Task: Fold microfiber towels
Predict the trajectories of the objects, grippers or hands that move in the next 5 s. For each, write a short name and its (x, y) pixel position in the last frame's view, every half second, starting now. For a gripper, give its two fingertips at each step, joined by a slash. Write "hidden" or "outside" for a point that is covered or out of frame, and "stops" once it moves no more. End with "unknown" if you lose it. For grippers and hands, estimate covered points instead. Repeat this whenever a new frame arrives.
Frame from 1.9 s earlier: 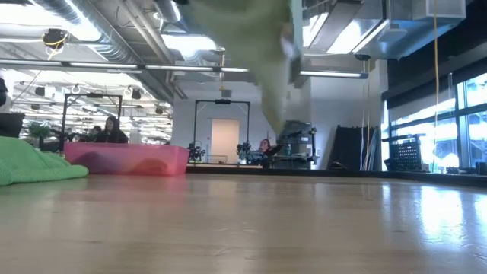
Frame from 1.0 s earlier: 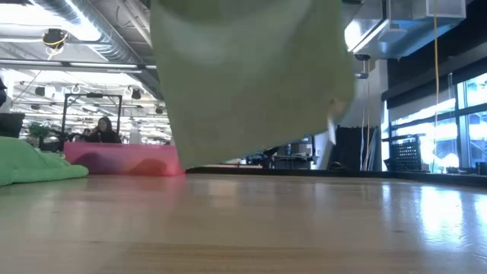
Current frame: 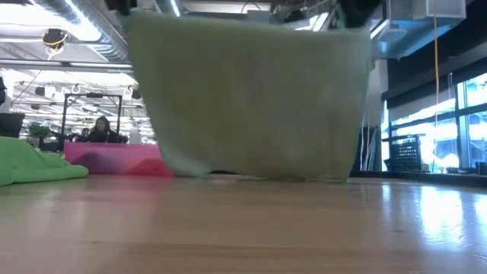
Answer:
light green microfiber towel: (255, 100) (243, 124) (240, 158) (243, 164) (246, 170) (247, 175) (248, 179) stops
robot's left gripper: (126, 15)/(126, 15) (62, 47)/(61, 47) (89, 110)/(89, 110) (107, 138)/(107, 138) (115, 139)/(115, 139) (119, 156)/(119, 156) (115, 153)/(114, 154) (123, 116)/(123, 114) (124, 105)/(124, 101) (132, 110)/(130, 107) (128, 66)/(126, 60)
robot's right gripper: (353, 40)/(352, 41) (446, 83)/(445, 83) (380, 129)/(380, 130) (371, 160)/(370, 159) (356, 160)/(355, 160) (362, 169)/(361, 169) (365, 167)/(363, 167) (369, 122)/(367, 121) (322, 64)/(326, 75) (330, 139)/(336, 147) (269, 42)/(274, 55)

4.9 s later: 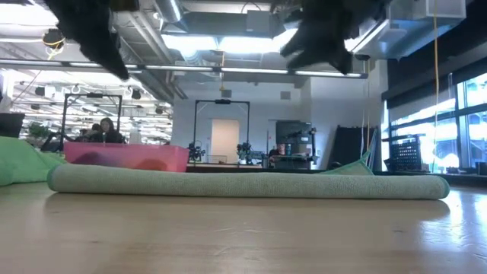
light green microfiber towel: (248, 182) (248, 182) (248, 182) (248, 182) (248, 182) (248, 182) (248, 183) (246, 184) (201, 167) (171, 152) (177, 145)
robot's left gripper: (127, 80)/(125, 76) (126, 37)/(124, 27) (140, 12)/outside (142, 7)/outside outside outside outside outside outside outside outside
robot's right gripper: (281, 55)/(286, 67) (183, 5)/(197, 28) (122, 20)/(140, 44) (94, 17)/(123, 45) (80, 37)/(112, 59) (46, 165)/(84, 163) (42, 183)/(81, 179) (56, 194)/(70, 192) (33, 119)/(35, 119) (73, 78)/(75, 79) (96, 59)/(97, 59)

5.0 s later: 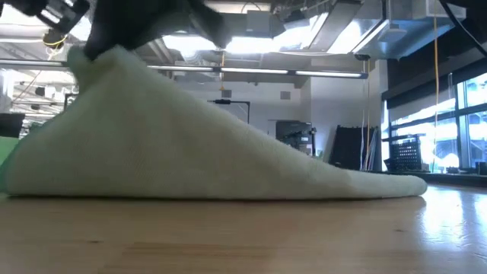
light green microfiber towel: (177, 145) (177, 138) (175, 135) (175, 132) (181, 132) (222, 130) (271, 128) (320, 126) (320, 124) (322, 126) (327, 133)
robot's left gripper: outside (40, 71)/outside (59, 128)/(20, 115) (77, 127)/(44, 113) (51, 124)/(49, 123) (140, 56)/(140, 56) (214, 47)/(214, 47) (288, 69)/(288, 69) (270, 83)/(270, 83) (277, 85)/(277, 85) (281, 90)/(281, 90)
robot's right gripper: (96, 59)/(97, 59) (96, 47)/(99, 48) (97, 36)/(100, 38) (110, 31)/(112, 33) (127, 37)/(130, 38) (176, 23)/(178, 25) (282, 12)/(283, 13) (322, 9)/(323, 10) outside (337, 5)/(339, 6) (389, 65)/(390, 66)

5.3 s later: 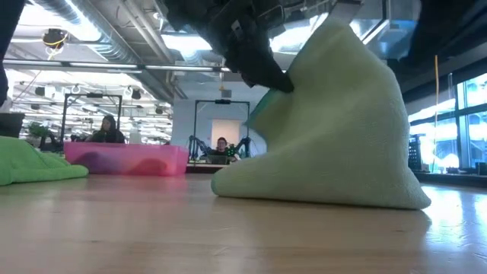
light green microfiber towel: (330, 135) (341, 152) (339, 156) (337, 160) (334, 167) (331, 174) (330, 175) (330, 176) (330, 176) (333, 181) (334, 181)
robot's left gripper: (291, 88)/(291, 88) (311, 120)/(311, 120) (322, 150)/(322, 150) (320, 137)/(320, 137) (308, 147)/(308, 147) (316, 153)/(317, 153) (296, 144)/(298, 142) (309, 140)/(311, 138) (356, 164)/(360, 162) (364, 189)/(369, 188) (362, 190)/(367, 189)
robot's right gripper: (411, 68)/(412, 68) (428, 38)/(429, 39) (442, 32)/(442, 34) (448, 28)/(448, 30) (442, 38)/(442, 39) (435, 36)/(436, 37) (406, 44)/(407, 45) (381, 65)/(381, 66) (349, 102)/(349, 103) (404, 179)/(404, 179) (371, 101)/(371, 101)

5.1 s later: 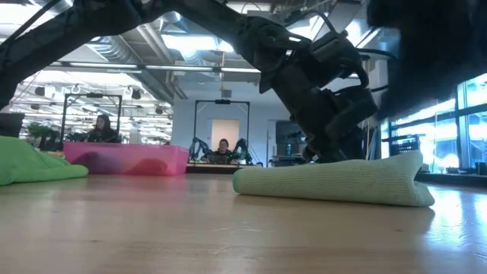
light green microfiber towel: (335, 181) (333, 183) (327, 181) (327, 181) (327, 180) (326, 179) (326, 180) (325, 182) (322, 181) (314, 177) (300, 166)
robot's left gripper: (362, 190)/(367, 190) (347, 188)/(352, 187) (315, 137)/(320, 135) (284, 100)/(287, 98) (252, 5)/outside outside (188, 6)/outside (202, 14)/(205, 5) (201, 10)/(204, 1) (212, 32)/(215, 25) (245, 68)/(244, 56)
robot's right gripper: (379, 129)/(379, 129) (405, 132)/(404, 133) (386, 46)/(389, 54) (404, 105)/(423, 122) (389, 157)/(421, 179) (350, 172)/(377, 195) (371, 161)/(394, 185) (356, 180)/(380, 200) (347, 187)/(365, 204) (348, 196)/(350, 198) (305, 145)/(305, 145)

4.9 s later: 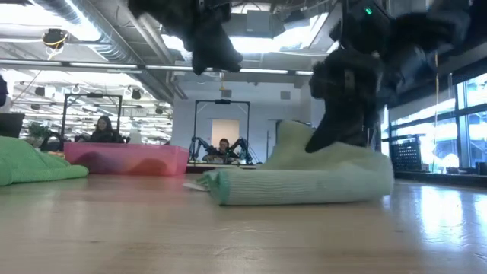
light green microfiber towel: (303, 170) (288, 151) (288, 148) (290, 146) (286, 143) (281, 139) (262, 131) (195, 120) (157, 118) (136, 123) (128, 135)
robot's left gripper: (239, 69)/(240, 60) (244, 86)/(237, 68) (252, 111)/(246, 94) (253, 114)/(245, 94) (265, 112)/(253, 86) (278, 103)/(273, 85) (271, 94)/(271, 94) (204, 92)/(204, 92) (157, 89)/(157, 89) (147, 118)/(147, 118) (142, 136)/(142, 136)
robot's right gripper: (308, 153)/(308, 154) (285, 109)/(285, 109) (291, 111)/(291, 112) (292, 109)/(292, 109) (291, 106)/(291, 107) (288, 104)/(288, 104) (288, 94)/(287, 96) (301, 53)/(302, 55) (303, 64)/(305, 65) (303, 72)/(306, 72) (303, 72)/(307, 74)

